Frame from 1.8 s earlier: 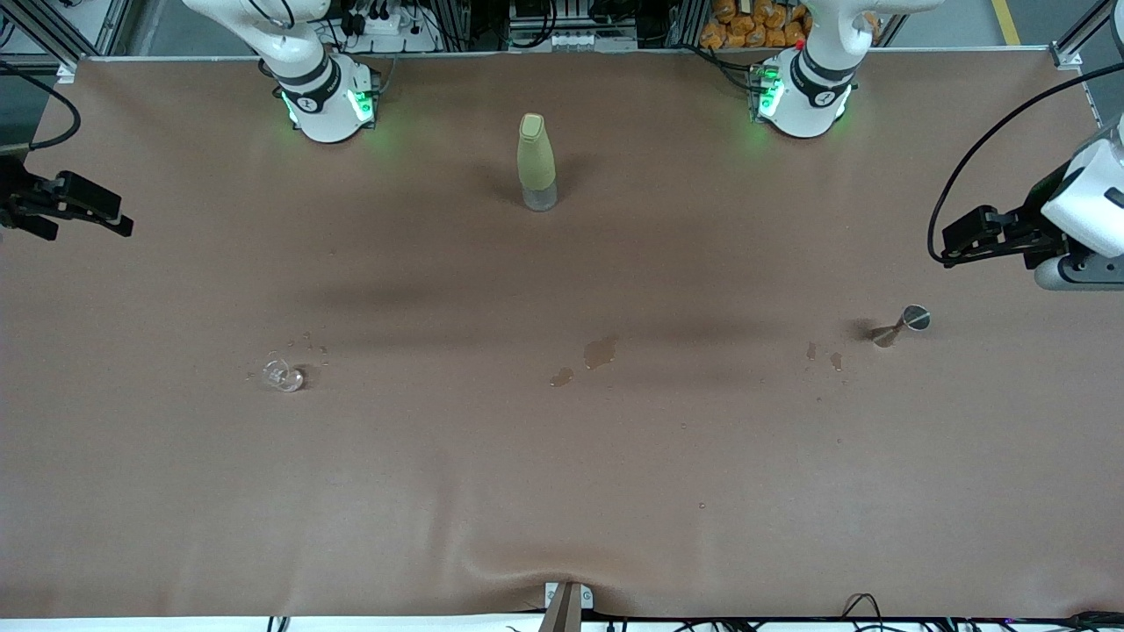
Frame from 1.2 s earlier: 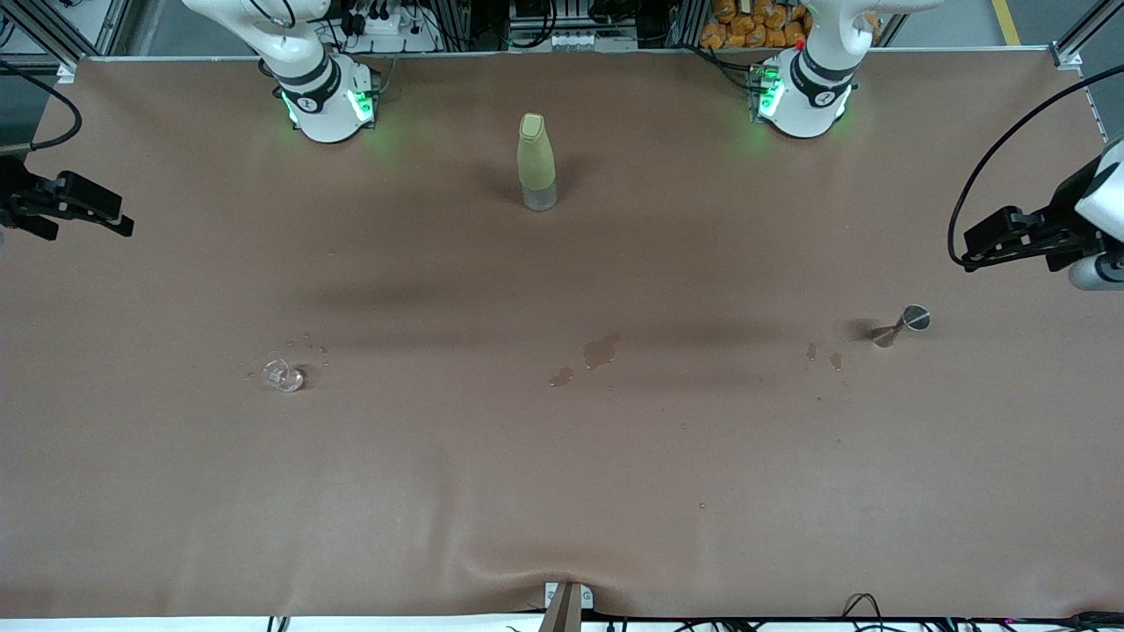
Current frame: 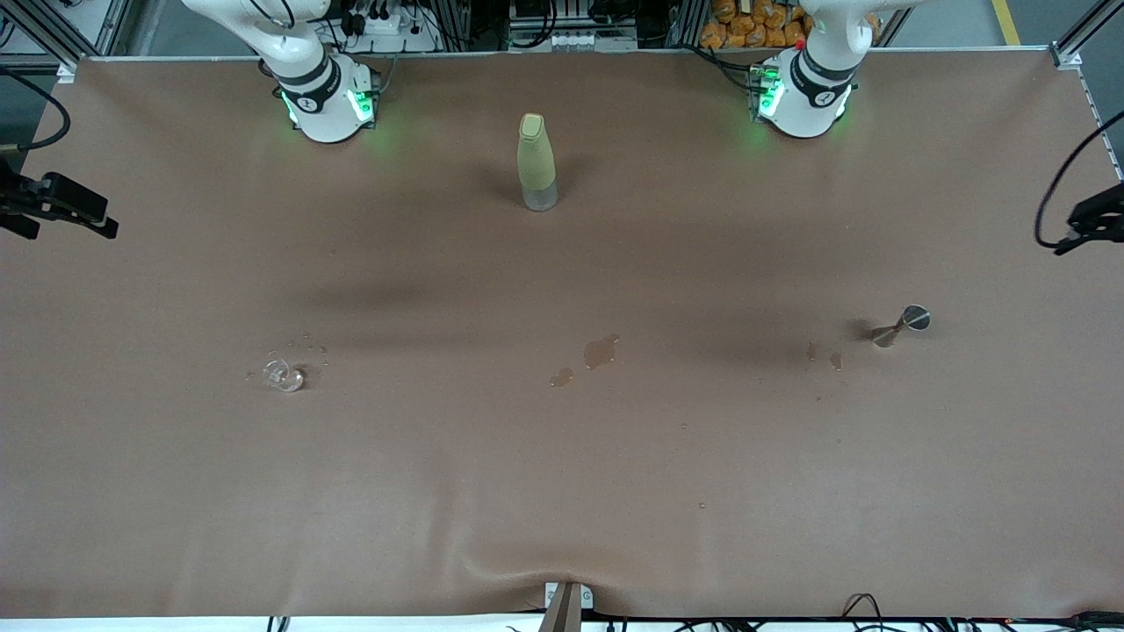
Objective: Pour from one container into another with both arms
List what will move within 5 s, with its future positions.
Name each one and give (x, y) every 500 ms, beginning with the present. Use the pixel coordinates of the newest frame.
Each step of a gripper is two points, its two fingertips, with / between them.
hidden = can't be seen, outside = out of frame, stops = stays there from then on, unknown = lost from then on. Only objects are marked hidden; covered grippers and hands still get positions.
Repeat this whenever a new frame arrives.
robot's left gripper: (1063, 250)/outside (1086, 255)/outside (1096, 264)/outside (1077, 276)/(1109, 327) (1037, 291)/(1058, 340) (1029, 292)/(1047, 338) (1028, 295)/(1046, 337) (1017, 301)/(1034, 343) (1008, 303)/(1022, 346) (1000, 318)/(1013, 363) (977, 323)/(990, 370)
robot's right gripper: (40, 233)/(112, 232) (37, 233)/(110, 232) (38, 233)/(111, 232) (9, 239)/(86, 223) outside/(26, 210) outside/(2, 232) outside/(22, 249) (71, 342)/(89, 288) (131, 366)/(145, 317) (180, 374)/(195, 330) (212, 373)/(229, 331)

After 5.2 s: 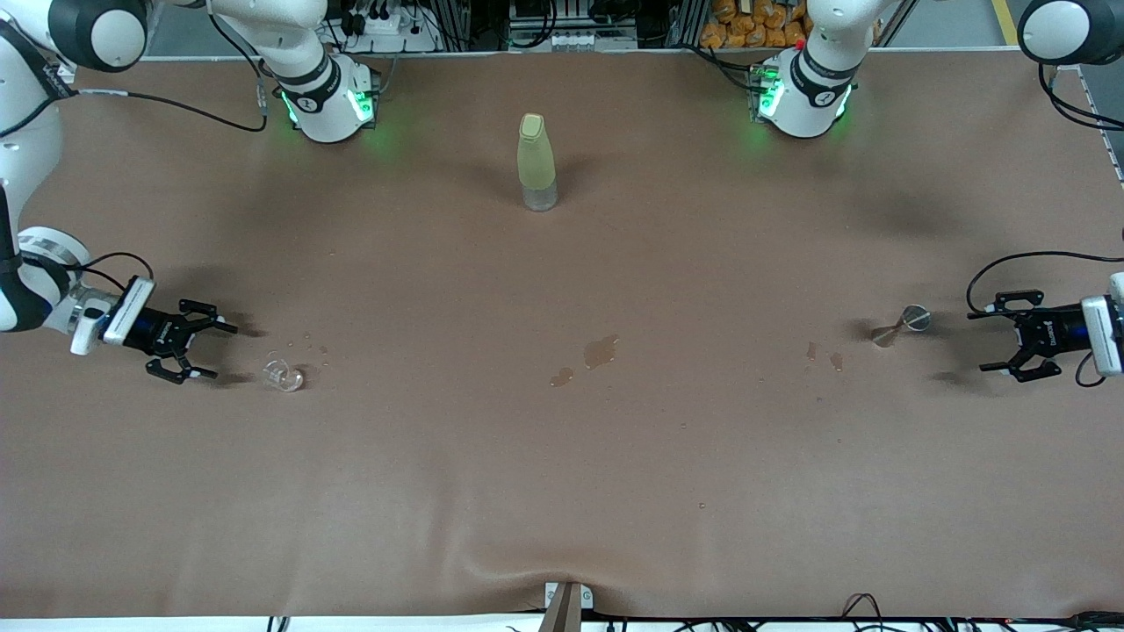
small clear glass: (284, 376) (284, 376) (284, 376) (284, 376) (284, 376) (284, 376) (284, 376) (285, 373) (286, 368) (288, 362) (281, 329)
robot's left gripper: (969, 320)/(981, 367) (935, 315)/(941, 361) (900, 307)/(898, 354) (897, 305)/(894, 352) (897, 305)/(895, 351) (900, 305)/(902, 351) (894, 305)/(897, 351) (891, 303)/(894, 348) (887, 310)/(888, 340) (884, 323)/(885, 328) (883, 324)/(883, 329)
robot's right gripper: (217, 375)/(236, 333) (239, 375)/(259, 333) (249, 380)/(270, 340) (255, 388)/(277, 347) (266, 397)/(289, 355) (285, 406)/(308, 365) (292, 404)/(311, 371) (308, 393)/(313, 386) (323, 393)/(327, 385) (326, 378)/(328, 368) (321, 338)/(322, 327)

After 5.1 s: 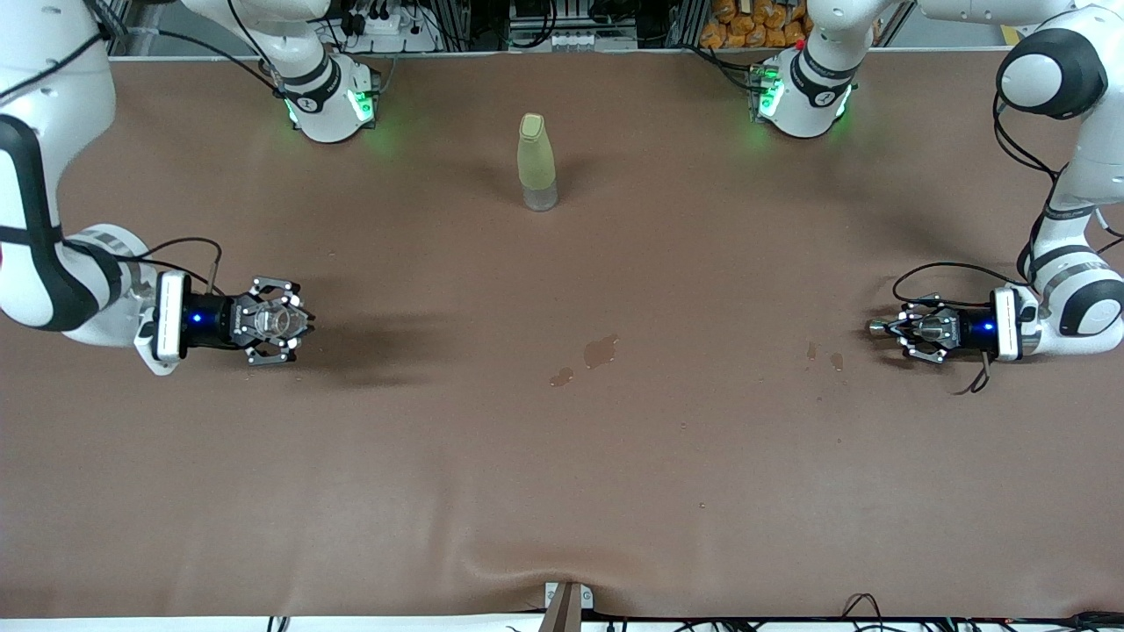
small clear glass: (279, 321) (279, 284) (280, 275) (281, 267) (295, 269) (307, 272) (310, 272) (314, 272) (332, 274) (375, 277) (421, 277)
metal jigger: (899, 327) (897, 332) (895, 332) (893, 332) (891, 332) (890, 332) (887, 333) (863, 344) (798, 362) (710, 364) (636, 356)
robot's left gripper: (884, 325)/(884, 330) (878, 322)/(878, 340) (879, 321)/(879, 341) (881, 320)/(882, 341) (882, 318)/(883, 343) (885, 319)/(885, 341) (883, 323)/(883, 337) (868, 333)/(868, 347) (796, 355)/(795, 367) (709, 359)/(707, 371) (629, 355)/(627, 366)
robot's right gripper: (321, 329)/(321, 318) (324, 290)/(323, 278) (319, 273)/(319, 261) (321, 272)/(322, 260) (339, 274)/(339, 263) (350, 278)/(350, 266) (354, 278)/(354, 266) (354, 278)/(354, 266) (370, 280)/(370, 268) (423, 287)/(423, 275) (472, 288)/(473, 276)

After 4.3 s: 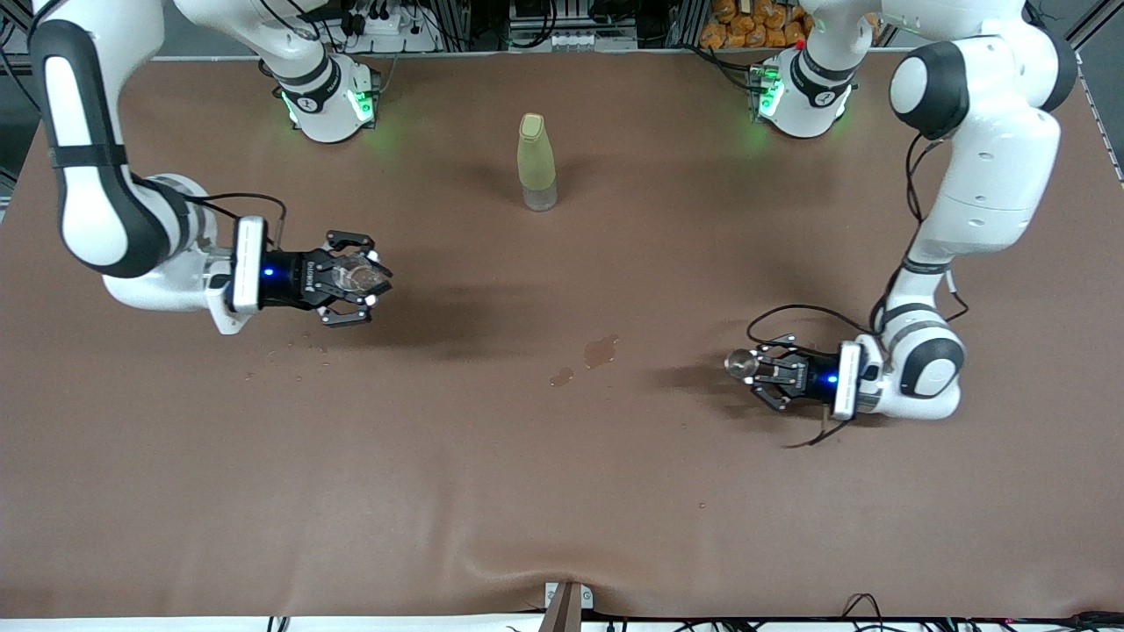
small clear glass: (358, 277) (404, 277) (449, 277) (486, 278) (510, 279) (529, 276) (536, 278) (538, 283) (546, 288) (553, 289) (560, 288)
metal jigger: (738, 367) (664, 359) (591, 350) (544, 343) (536, 337) (548, 344) stops
robot's left gripper: (733, 356)/(731, 368) (652, 354)/(650, 366) (573, 341)/(572, 353) (543, 334)/(542, 345) (530, 329)/(529, 341) (548, 342)/(548, 354) (544, 338)/(544, 350) stops
robot's right gripper: (401, 284)/(402, 273) (454, 288)/(455, 276) (497, 290)/(499, 278) (529, 292)/(531, 281) (552, 291)/(554, 281) (571, 290)/(573, 279) (576, 291)/(578, 281) (576, 299)/(578, 289) (587, 305)/(590, 295) (591, 306)/(593, 296) (599, 301)/(601, 291)

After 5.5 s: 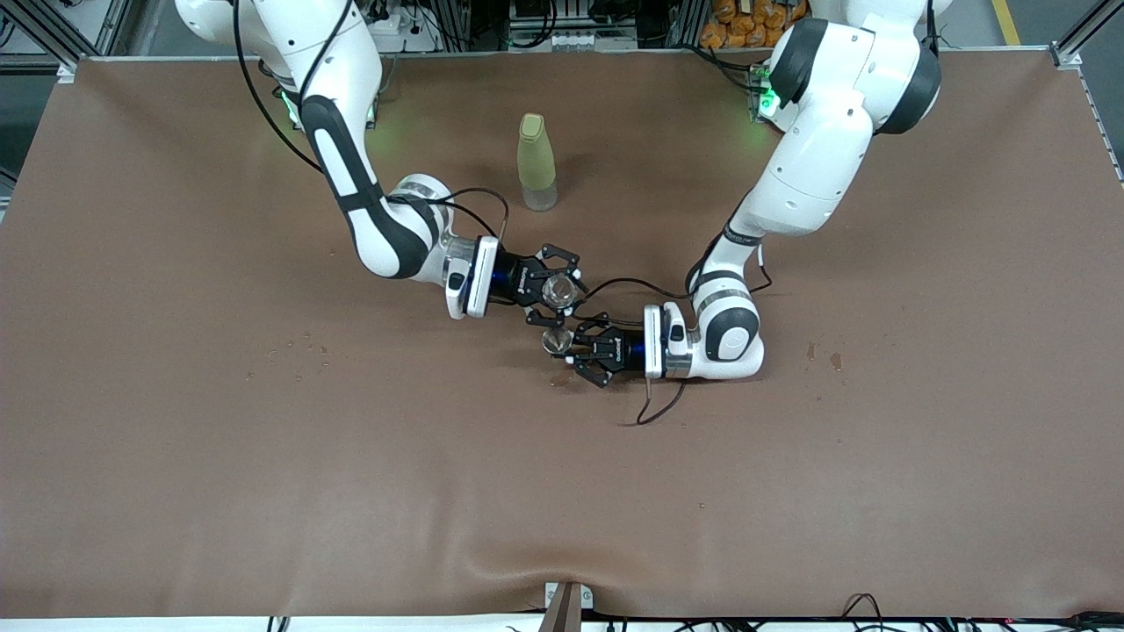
metal jigger: (557, 342) (557, 340) (558, 337) (560, 334) (564, 331) (567, 328) (566, 327) (566, 327) (566, 324) stops
robot's left gripper: (550, 339)/(550, 351) (550, 337)/(550, 349) (551, 334)/(550, 345) (554, 330)/(553, 341) (554, 325)/(553, 336) (559, 325)/(558, 336) (557, 322)/(556, 333) stops
robot's right gripper: (598, 302)/(600, 293) (601, 296)/(603, 286) (598, 293)/(600, 284) (603, 287)/(605, 278) (604, 286)/(605, 278) (604, 286)/(605, 278) (604, 285)/(606, 277) (610, 279)/(611, 272) (616, 274)/(616, 268) stops

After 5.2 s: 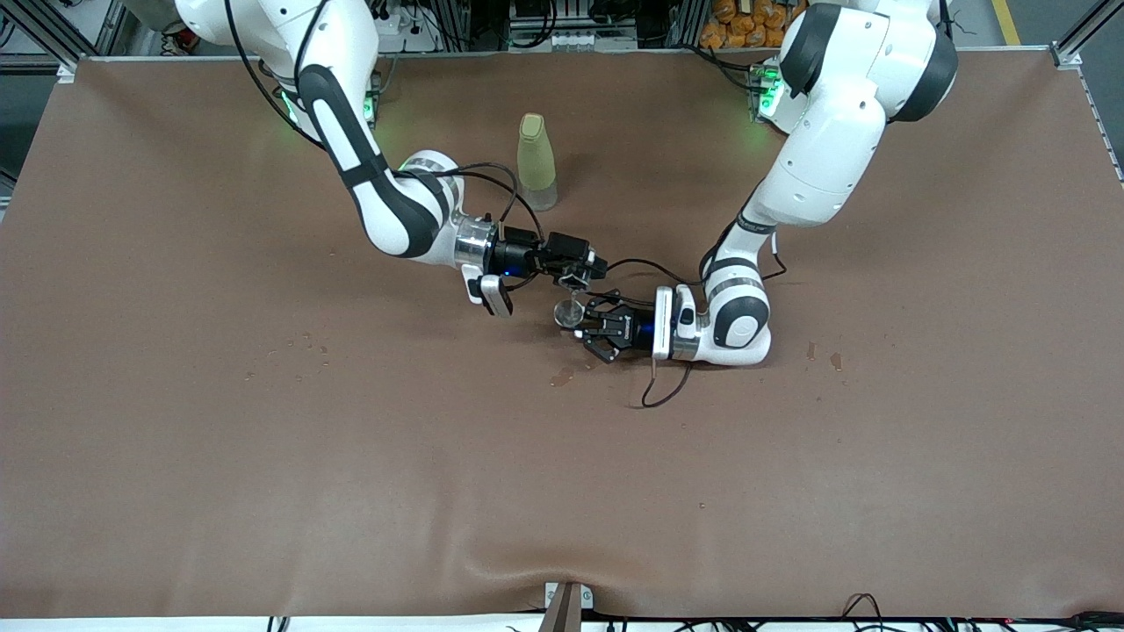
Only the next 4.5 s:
small clear glass: (574, 274) (576, 274) (578, 273) (580, 270) (568, 272) (508, 278) (414, 280) (320, 283) (302, 292) (300, 304)
metal jigger: (569, 316) (575, 312) (579, 311) (578, 311) (583, 314) (628, 324) (721, 332) (814, 340) (834, 335) (838, 331)
robot's left gripper: (561, 312)/(559, 323) (573, 307)/(571, 319) (571, 305)/(569, 316) (570, 304)/(568, 315) (571, 305)/(569, 316) (616, 321)/(615, 333) (730, 340)/(729, 351) (810, 335)/(810, 346) (824, 330)/(824, 341) (835, 327)/(836, 338)
robot's right gripper: (618, 273)/(618, 269) (618, 273)/(618, 270) (618, 273)/(618, 270) (620, 272)/(619, 271) (619, 266)/(619, 263) (545, 281)/(545, 273) (428, 279)/(426, 269) (360, 283)/(358, 273) (337, 297)/(337, 287) (334, 309)/(334, 301)

